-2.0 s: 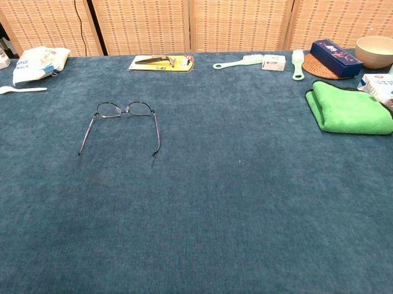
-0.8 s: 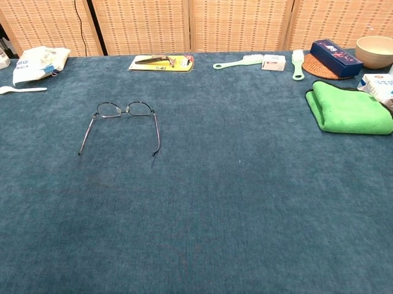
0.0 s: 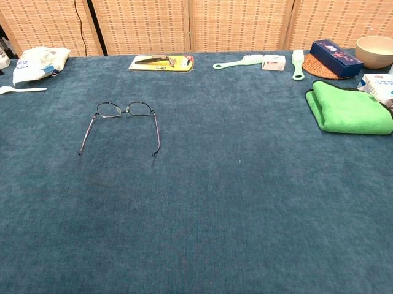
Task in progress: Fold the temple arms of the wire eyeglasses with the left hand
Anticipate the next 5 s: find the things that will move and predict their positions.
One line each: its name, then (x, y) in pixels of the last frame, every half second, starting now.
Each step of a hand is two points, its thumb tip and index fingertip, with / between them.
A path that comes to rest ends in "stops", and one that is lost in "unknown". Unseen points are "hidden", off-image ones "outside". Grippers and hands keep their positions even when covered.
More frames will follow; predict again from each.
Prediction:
wire eyeglasses: (122, 123) (122, 123) (122, 123) (122, 123) (123, 123) (125, 124) (122, 131) (109, 141) (104, 146) (113, 146) (125, 145)
left robot hand: (0, 121)/(3, 73) (13, 121)/(55, 76) (43, 126)/(83, 86) (63, 132)/(103, 94) (80, 136)/(119, 101) (91, 138)/(125, 109) (93, 138)/(120, 118) (95, 138)/(110, 124) (99, 136)/(109, 125) (107, 133)/(122, 120) (116, 136)/(144, 108)

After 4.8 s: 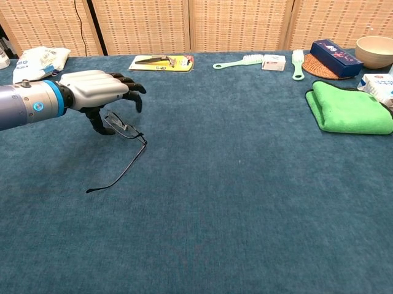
left robot hand: (115, 132)/(139, 111) (118, 141)/(152, 103) (123, 158)/(162, 109) (125, 178)/(161, 126) (123, 182)/(155, 130) (123, 176)/(152, 122) (128, 173)/(152, 119) (131, 169)/(155, 116) (132, 168)/(154, 116) (131, 167)/(148, 119) (128, 163)/(132, 136)

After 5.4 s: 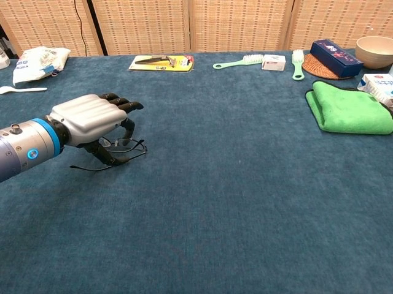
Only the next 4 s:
left robot hand: (129, 159)/(124, 145) (128, 162)/(130, 140) (126, 167)/(129, 144) (122, 165)/(123, 149) (117, 159)/(119, 149) (115, 152)/(137, 121) (83, 134)/(109, 89) outside outside

